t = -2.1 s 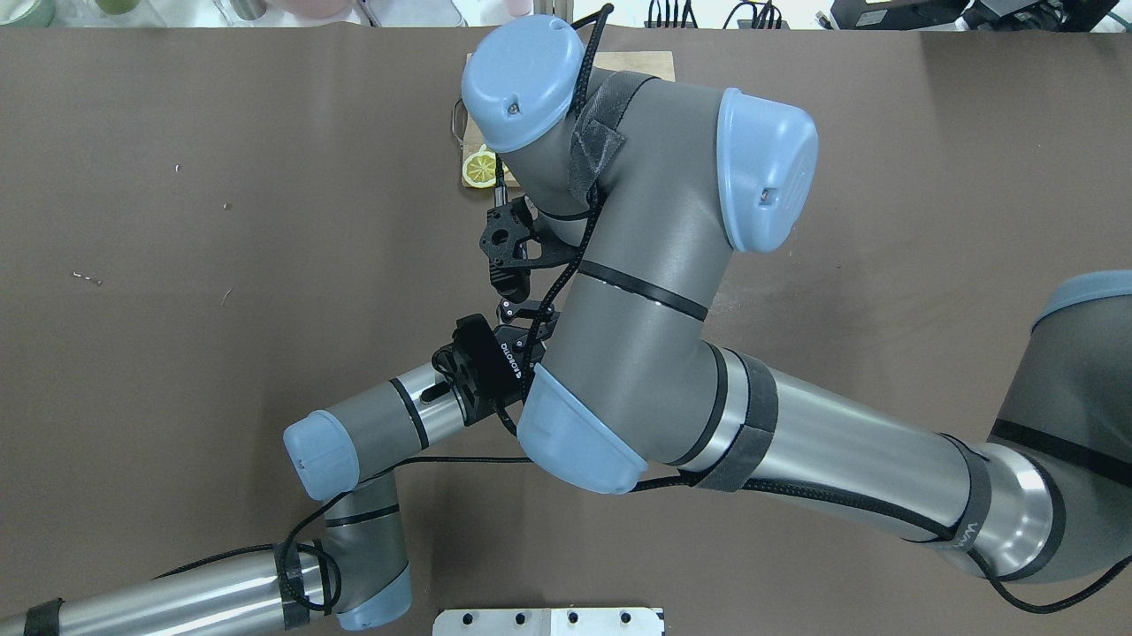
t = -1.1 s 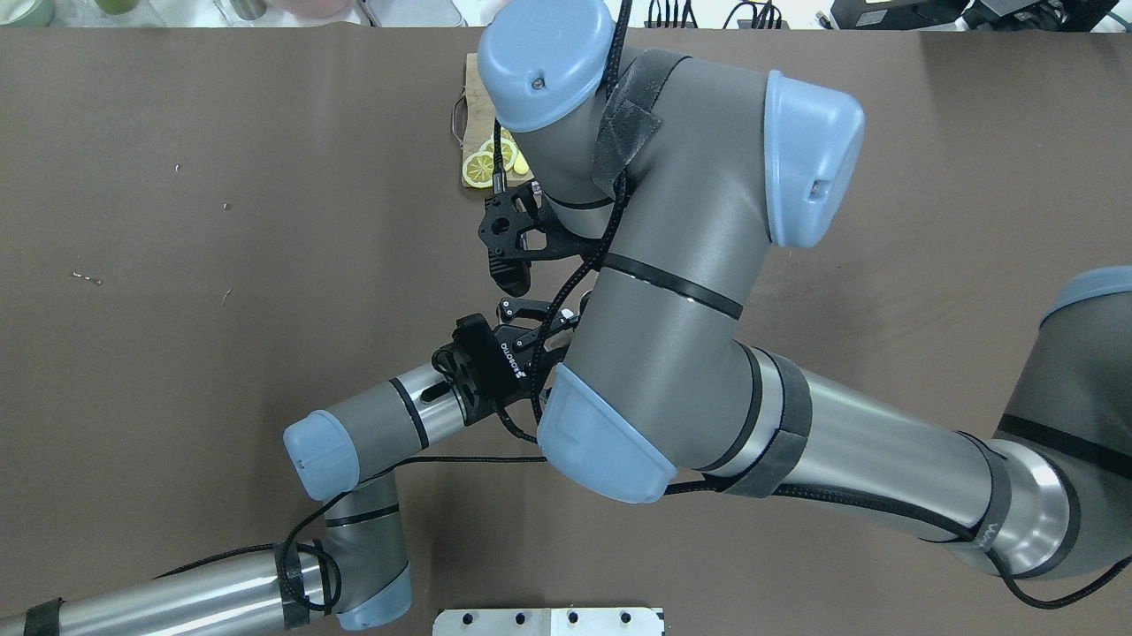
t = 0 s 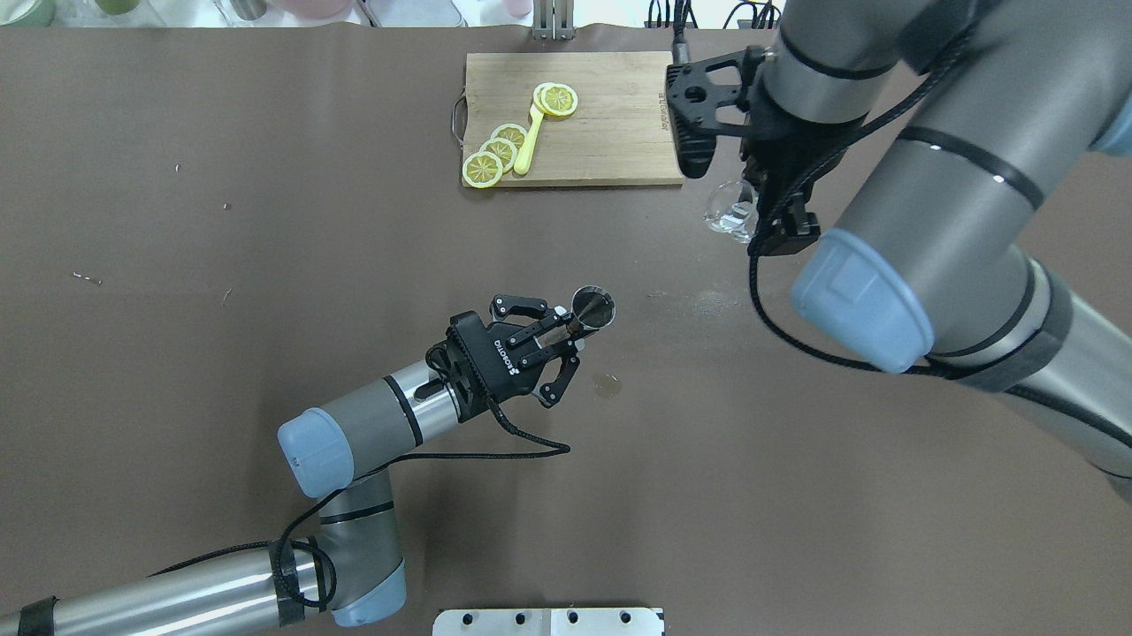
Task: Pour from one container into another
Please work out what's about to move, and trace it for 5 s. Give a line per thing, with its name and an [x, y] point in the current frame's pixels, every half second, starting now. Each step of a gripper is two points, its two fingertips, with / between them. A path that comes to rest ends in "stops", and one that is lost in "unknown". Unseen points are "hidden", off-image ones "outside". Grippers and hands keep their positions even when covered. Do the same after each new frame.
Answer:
steel jigger: [592, 311] [579, 283] [559, 235] [532, 185] [502, 155] [476, 146] [446, 154] [414, 160] [402, 151] [388, 134] [361, 121]
small clear glass beaker: [732, 210] [855, 163] [966, 141] [1019, 161] [1040, 190] [1040, 196] [1029, 177] [1012, 159] [991, 157] [959, 171] [936, 204]
robot's left gripper: [590, 312]/[599, 326] [578, 294]/[587, 309] [557, 237]/[566, 251] [533, 186]/[543, 201] [493, 157]/[503, 171] [467, 154]/[477, 168] [438, 162]/[448, 175] [410, 170]/[421, 183] [406, 162]/[418, 174] [397, 146]/[409, 157] [366, 125]/[381, 134]
robot's right gripper: [753, 255]/[744, 214] [864, 207]/[850, 168] [960, 171]/[944, 137] [1013, 198]/[997, 165] [1029, 225]/[1013, 193] [1028, 226]/[1014, 194] [1012, 206]/[1003, 177] [998, 191]/[991, 163] [975, 190]/[972, 161] [932, 202]/[935, 173] [913, 228]/[919, 198]

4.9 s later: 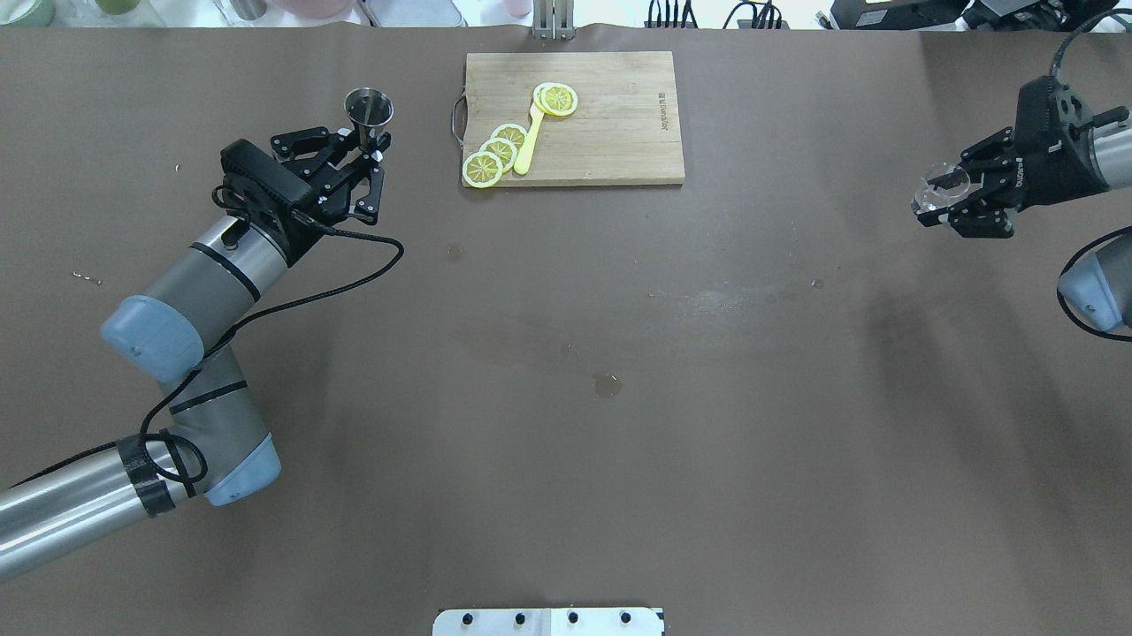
steel jigger: [370, 118] [338, 128] [313, 154] [303, 184] [289, 194] [278, 207] [274, 233] [274, 252] [282, 274] [289, 288] [297, 299]
small clear glass beaker: [943, 191] [917, 239] [902, 281] [895, 291] [870, 291] [846, 288] [832, 284] stops
robot's left gripper: [375, 127]/[389, 137] [347, 133]/[363, 140] [326, 160]/[343, 164] [319, 189]/[336, 191] [301, 196]/[319, 197] [293, 215]/[311, 215] [286, 240]/[303, 238] [282, 254]/[299, 252] [287, 270]/[304, 269] [293, 283]/[309, 281] [303, 295]/[320, 294]
robot's right gripper: [919, 219]/[924, 190] [897, 264]/[902, 234] [882, 304]/[889, 275] [875, 311]/[884, 283] [850, 308]/[859, 280] [830, 302]/[839, 274] [817, 296]/[826, 269] [816, 310]/[833, 258] [811, 306]/[828, 252] [817, 286]/[835, 230] [859, 223]/[883, 167]

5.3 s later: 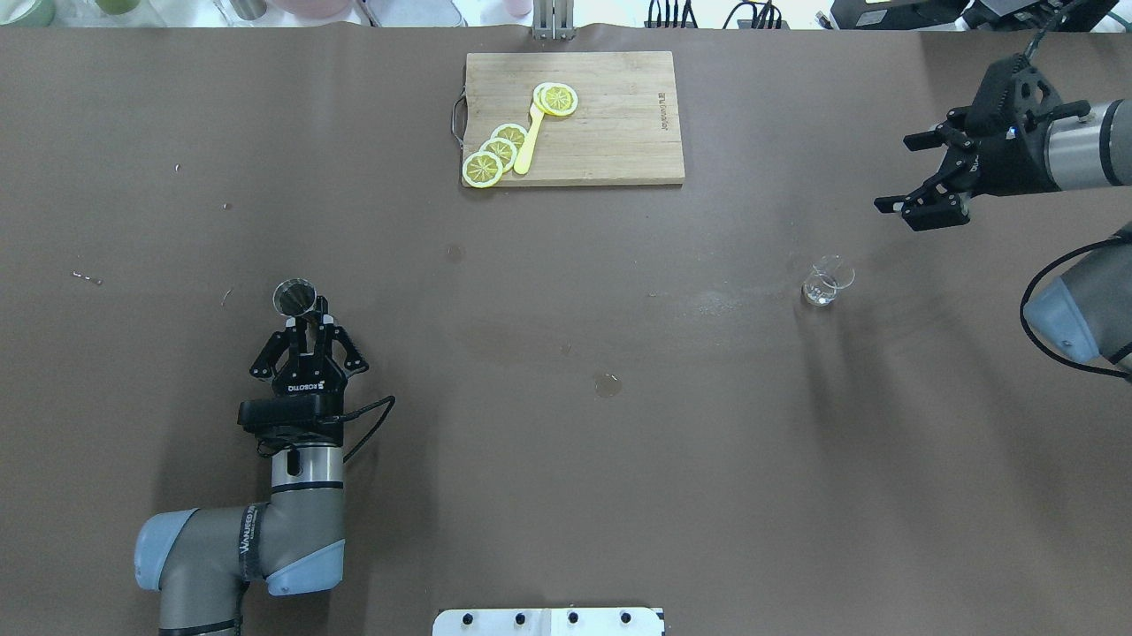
robot's left gripper: [306, 298]/[322, 297] [307, 300]/[323, 299] [306, 301]/[324, 300] [301, 302]/[329, 300] [291, 304]/[337, 301] [280, 314]/[352, 311] [269, 327]/[342, 324] [245, 327]/[322, 326] [230, 311]/[313, 308] [248, 284]/[336, 282] [283, 180]/[371, 197]
robot's right gripper: [877, 204]/[904, 147] [916, 191]/[955, 139] [998, 195]/[1050, 155] [1126, 220]/outside outside outside outside outside outside outside outside

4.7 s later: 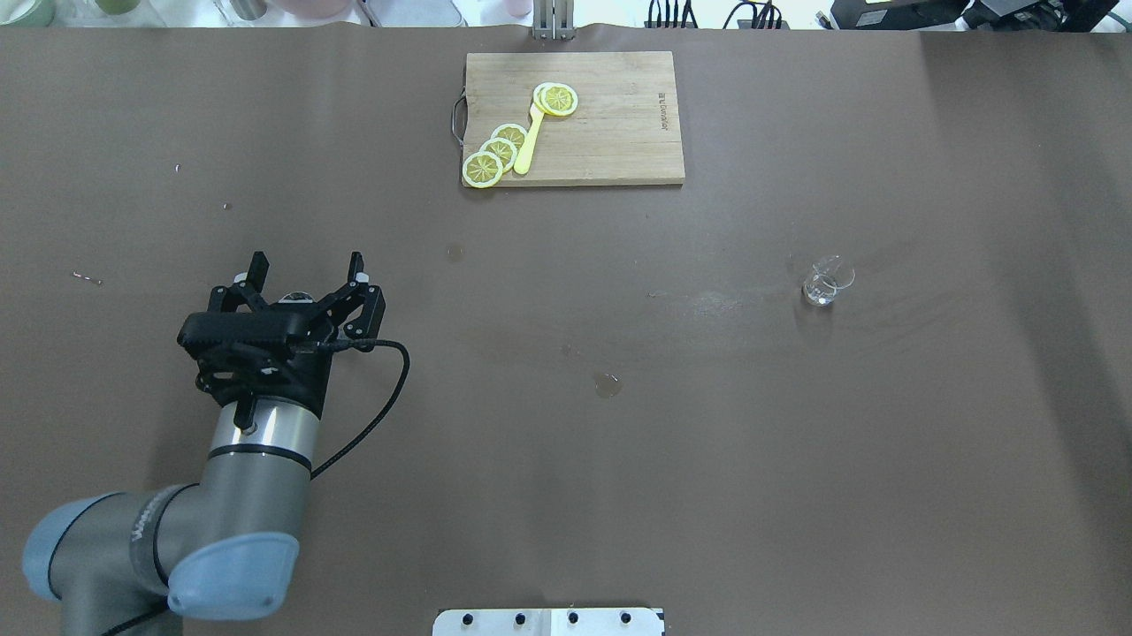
robot's left gripper: [266, 253]/[354, 254] [284, 124]/[367, 154] [261, 93]/[328, 136] [165, 90]/[226, 123] [33, 119]/[90, 131] outside outside outside outside outside outside

